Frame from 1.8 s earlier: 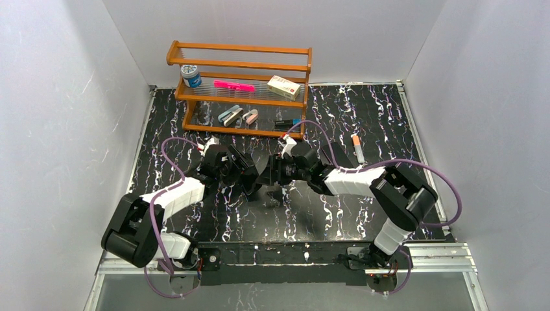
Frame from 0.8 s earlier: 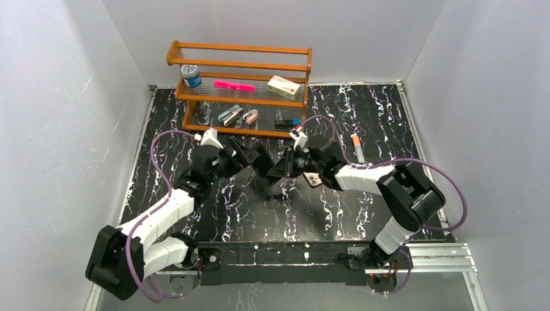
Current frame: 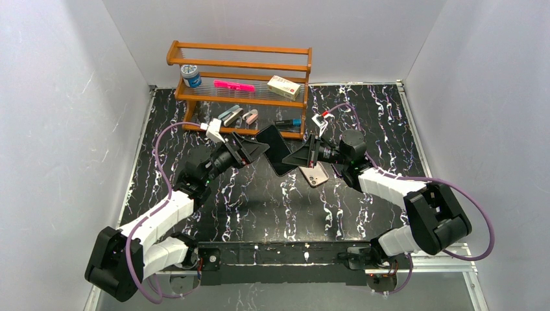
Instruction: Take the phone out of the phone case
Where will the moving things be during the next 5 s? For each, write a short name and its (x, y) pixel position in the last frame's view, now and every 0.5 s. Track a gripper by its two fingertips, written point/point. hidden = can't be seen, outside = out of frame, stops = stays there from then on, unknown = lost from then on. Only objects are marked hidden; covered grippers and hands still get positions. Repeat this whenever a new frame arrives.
black phone: (277, 150) (276, 150) (274, 153) (264, 149) (259, 147) (255, 144) (251, 142) (252, 142) (254, 142) stops
black phone case: (277, 150) (276, 150) (274, 153) (264, 149) (259, 147) (255, 144) (251, 142) (252, 142) (254, 142) stops
robot's left gripper: (258, 150)/(267, 144) (268, 150)/(272, 147) (272, 148)/(273, 148) (262, 144)/(263, 144) (249, 137)/(249, 137) (246, 138)/(246, 138) (246, 138)/(246, 138) (248, 138)/(248, 138) (250, 137)/(250, 136) (254, 139)/(253, 139) (255, 140)/(254, 140)
robot's right gripper: (283, 160)/(283, 159) (282, 159)/(282, 159) (281, 163)/(280, 163) (279, 159)/(279, 156) (269, 167)/(269, 164) (266, 167)/(267, 164) (266, 164)/(266, 161) (266, 163)/(266, 162) (266, 164)/(266, 163) stops

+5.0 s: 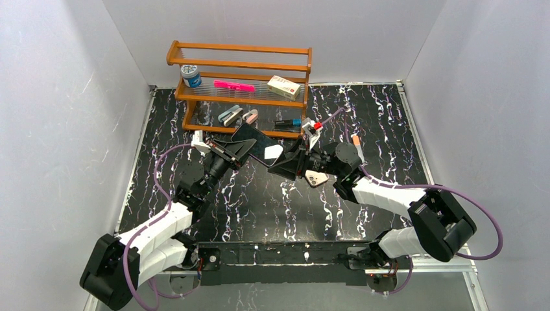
black phone: (257, 144) (256, 142) (251, 140) (255, 142) (255, 143) (258, 149) (260, 153) (261, 155) stops
black phone case: (257, 144) (256, 142) (251, 140) (255, 142) (255, 143) (258, 149) (260, 153) (261, 155) stops
robot's left gripper: (255, 140)/(255, 140) (254, 139)/(254, 138) (250, 136)/(250, 136) (251, 138)/(251, 137) (253, 139)/(253, 139) (258, 144)/(258, 144) (261, 147)/(262, 147) (262, 150)/(263, 150) (263, 152)/(263, 153) stops
robot's right gripper: (269, 168)/(270, 162) (268, 165)/(269, 161) (266, 162)/(267, 157) (268, 158)/(269, 155) (280, 164)/(291, 149) (279, 177)/(285, 161) (274, 177)/(276, 166) (275, 180)/(275, 172) (275, 180)/(275, 177) stops

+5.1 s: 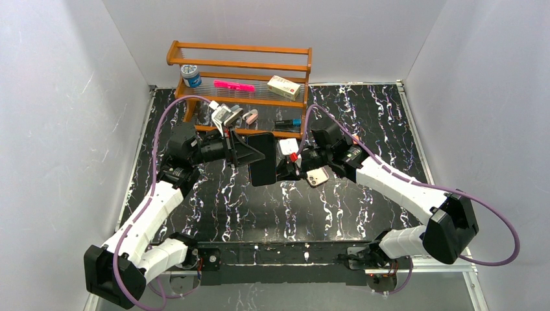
black phone: (262, 159) (260, 154) (258, 150) (253, 143) (248, 140) (246, 140) (246, 139) (257, 145) (261, 144) (276, 143) (282, 153)
black phone case: (262, 159) (260, 154) (258, 150) (253, 143) (248, 140) (246, 140) (246, 139) (257, 145) (261, 144) (276, 143) (282, 153)
robot's left gripper: (264, 155)/(264, 155) (263, 150)/(263, 150) (261, 146)/(261, 146) (256, 138)/(256, 139) (250, 136)/(250, 136) (246, 135)/(245, 135) (245, 134)/(245, 133) (258, 141)/(258, 141) (261, 141)/(261, 140) (264, 153)/(272, 148) (259, 149)/(280, 152)
robot's right gripper: (272, 180)/(271, 176) (274, 177)/(273, 174) (270, 176)/(270, 171) (266, 170)/(266, 165) (266, 164)/(267, 159) (266, 160)/(266, 156) (266, 158)/(266, 154) (268, 153)/(269, 150) (270, 151)/(270, 150) (284, 148)/(284, 149) (288, 156)/(289, 157)

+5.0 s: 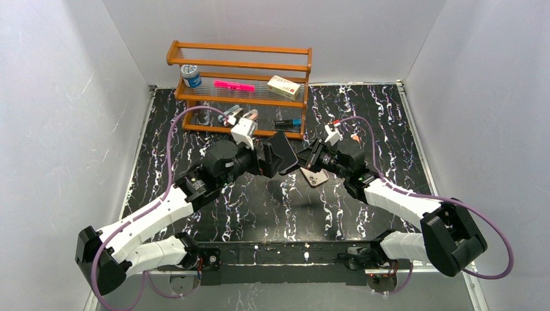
black phone: (282, 153) (281, 155) (282, 157) (286, 155) (287, 155) (287, 157) (286, 159) (286, 160) (285, 162) stops
black phone case: (282, 153) (281, 155) (282, 157) (286, 155) (287, 155) (287, 157) (286, 159) (286, 160) stops
robot's left gripper: (261, 151)/(282, 156) (272, 158)/(292, 171) (276, 159)/(292, 169) (282, 162)/(290, 167) (282, 160)/(282, 160) (281, 159)/(288, 163) (283, 161)/(292, 167) (283, 160)/(293, 168) (283, 162)/(292, 169) (282, 161)/(291, 168) (285, 164)/(286, 164)

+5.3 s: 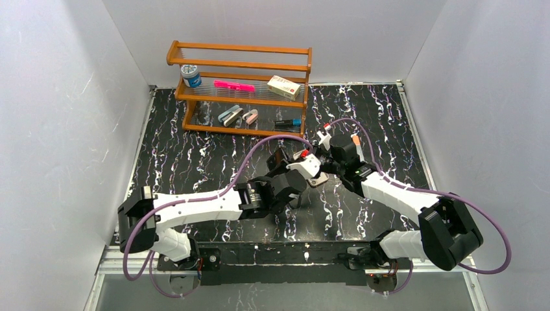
black phone: (284, 167) (282, 171) (263, 160) (252, 155) (251, 155) (253, 156) (256, 158) (275, 170) (289, 175) (294, 178) (293, 179)
black phone case: (285, 166) (285, 166) (298, 172) (316, 191) (325, 200) (327, 203) stops
robot's left gripper: (282, 166)/(283, 166) (293, 173)/(294, 174) (262, 154)/(263, 155) (251, 154)/(252, 154) (249, 153)/(250, 153) (251, 154)/(251, 154) (253, 154)/(254, 155) (272, 168)/(273, 168) (288, 175)/(288, 176) (293, 179)/(294, 180) (295, 180)/(295, 181)
robot's right gripper: (286, 167)/(288, 168) (287, 169)/(288, 170) (302, 167)/(303, 168) (325, 196)/(327, 198) (333, 203)/(335, 204) (331, 201)/(341, 209) (333, 198)/(348, 210) (319, 171)/(331, 181) (294, 161)/(306, 174) (290, 162)/(301, 173) (292, 169)/(296, 173)

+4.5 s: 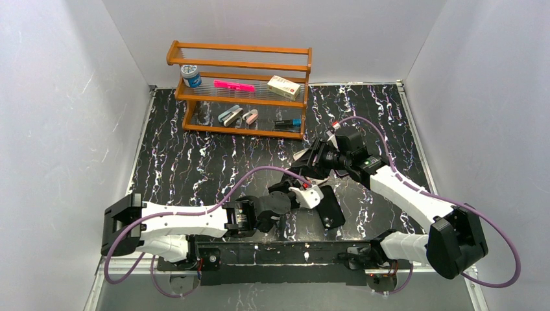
black phone: (294, 178) (293, 179) (293, 180) (293, 183) (291, 183) (297, 169) (320, 167) (344, 175) (352, 183) (357, 191) (358, 194)
robot's left gripper: (294, 179)/(294, 180) (296, 182)/(296, 182) (298, 185)/(298, 185) (299, 188)/(299, 189) (299, 191)/(299, 191) (299, 186)/(308, 199) (269, 156)/(293, 172) (245, 152)/(273, 159) (235, 151)/(263, 154) (229, 152)/(258, 154) (226, 152)/(256, 153)
robot's right gripper: (291, 165)/(299, 172) (292, 171)/(296, 174) (292, 172)/(296, 175) (292, 176)/(296, 180) (293, 177)/(294, 177) (301, 161)/(301, 161) (327, 161)/(328, 161) (348, 170)/(348, 170) (348, 181)/(349, 181) (354, 187)/(357, 186) (356, 193)/(364, 189)

